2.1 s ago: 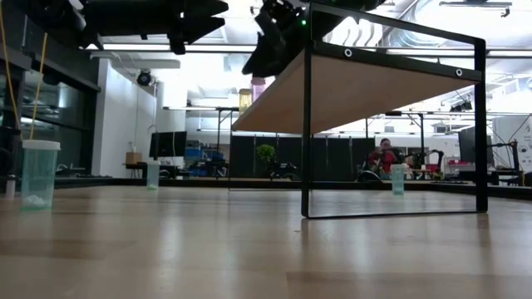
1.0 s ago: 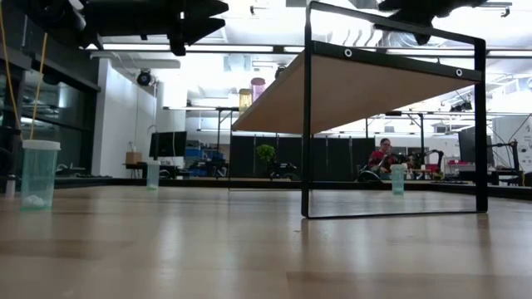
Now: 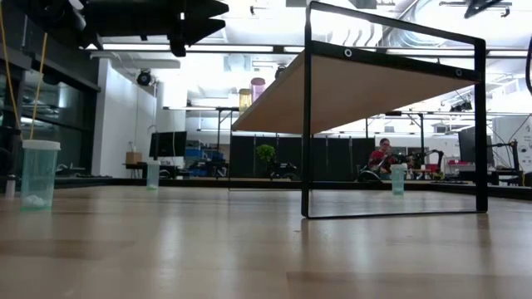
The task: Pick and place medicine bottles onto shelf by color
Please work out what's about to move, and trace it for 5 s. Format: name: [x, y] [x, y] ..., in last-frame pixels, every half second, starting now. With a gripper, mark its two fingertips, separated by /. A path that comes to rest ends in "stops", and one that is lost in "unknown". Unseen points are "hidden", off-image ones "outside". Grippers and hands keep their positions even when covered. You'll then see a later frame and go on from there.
red medicine bottle: hidden hidden hidden hidden hidden hidden hidden hidden [324, 21] [288, 50] [269, 8]
robot's left gripper: [225, 22]/[228, 9] [226, 23]/[229, 10] [225, 22]/[228, 8] [225, 21]/[228, 8] [225, 22]/[228, 8] [225, 22]/[228, 8] [225, 22]/[228, 8] [225, 22]/[228, 8] [226, 22]/[229, 7] [234, 10]/[235, 9] [256, 12]/[256, 12]
robot's right gripper: outside outside outside outside outside outside outside outside [326, 23]/[327, 30] [300, 34]/[300, 42] outside/[283, 6]

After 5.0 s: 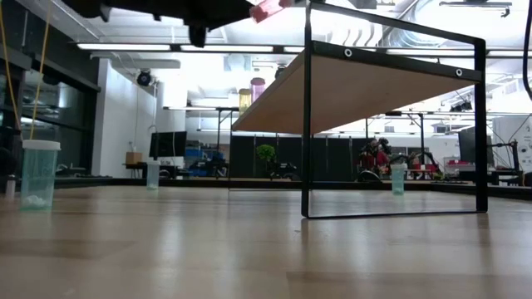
red medicine bottle: [269, 8] [271, 10] [269, 10] [271, 20] [279, 44] [288, 68] [286, 71] [285, 72] [286, 72] [287, 71] [296, 45]
robot's left gripper: [256, 12]/[256, 12] [272, 19]/[272, 19] [273, 18]/[273, 18] [273, 18]/[273, 18] [245, 34]/[245, 34] [234, 38]/[234, 38] [235, 37]/[235, 37] [235, 36]/[235, 36] [235, 36]/[235, 36] [235, 36]/[235, 36] [253, 2]/[253, 2]
robot's right gripper: outside/[283, 6] [282, 1]/[283, 9] outside/[274, 3] outside [278, 12]/[279, 17] [301, 52]/[301, 55] [321, 57]/[318, 64] [316, 83]/[305, 91] [314, 85]/[309, 89] [316, 84]/[312, 86] [314, 48]/[312, 52]

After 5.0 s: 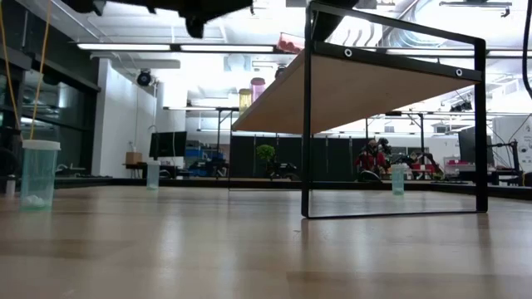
wooden shelf with black frame: [353, 105] [353, 105] [353, 105] [353, 105] [353, 105] [353, 105] [352, 105] [348, 106] [343, 106] stops
robot's left gripper: [253, 2]/[253, 2] [289, 24]/[289, 24] [292, 35]/[292, 35] [290, 44]/[290, 44] [288, 56]/[288, 56] [285, 60]/[285, 60] [283, 61]/[283, 61] [282, 65]/[282, 65] [282, 65]/[282, 65] [280, 64]/[280, 64] [272, 38]/[272, 38]
robot's right gripper: [314, 48]/[312, 52] [309, 44]/[306, 48] [308, 44]/[305, 48] [304, 46]/[301, 49] [305, 51]/[303, 54] [360, 65]/[359, 74] [340, 89]/[341, 98] [322, 97]/[325, 105] [321, 97]/[323, 102] [320, 90]/[322, 94] [322, 53]/[323, 55]

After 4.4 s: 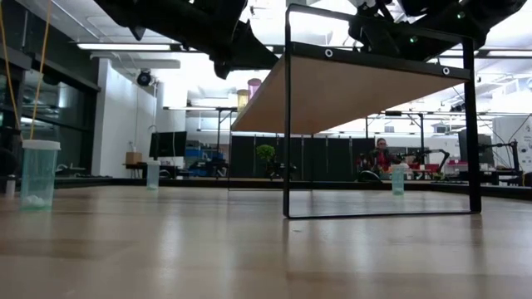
robot's left gripper: [282, 65]/[282, 65] [269, 44]/[269, 44] [284, 49]/[284, 49] [284, 51]/[284, 51] [285, 53]/[285, 53] [270, 49]/[270, 49] [228, 10]/[228, 10] outside stops
robot's right gripper: [320, 96]/[322, 99] [323, 57]/[324, 60] [309, 53]/[309, 55] [305, 48]/[304, 50] [296, 41]/[296, 44] [291, 46]/[292, 47] [282, 70]/[284, 71] [279, 79]/[281, 80] [279, 85]/[282, 86] [277, 83]/[280, 85] [275, 82]/[279, 84]

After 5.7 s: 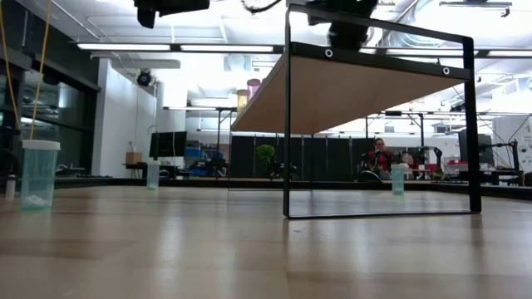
robot's left gripper: [209, 4]/[209, 4] [219, 1]/[219, 1] [257, 55]/[257, 55] [220, 37]/[220, 37] [215, 41]/[215, 41] [186, 105]/[194, 105] [155, 140]/[174, 141] [146, 159]/[167, 160] [149, 170]/[170, 170] [154, 174]/[170, 174] [149, 166]/[161, 165]
robot's right gripper: [330, 83]/[331, 84] [383, 84]/[387, 88] [373, 75]/[378, 80] stops

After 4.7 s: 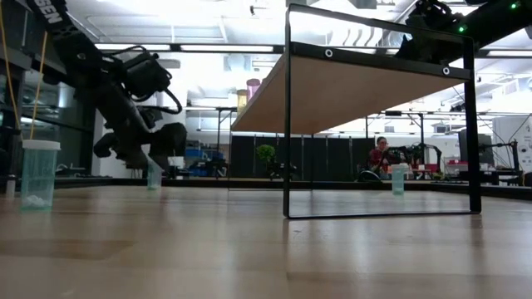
green medicine bottle: [154, 174] [154, 174] [163, 157] [184, 114] [208, 88] [233, 74] [258, 60] [261, 74] [262, 80] stops
robot's left gripper: [154, 171]/[167, 170] [149, 165]/[161, 164] [151, 165]/[159, 164] [180, 131]/[186, 128] [211, 26]/[214, 19] [261, 29]/[265, 22] [255, 53]/[260, 47] [260, 65]/[264, 60] [260, 72]/[265, 67] [260, 73]/[265, 66] [261, 67]/[270, 55]

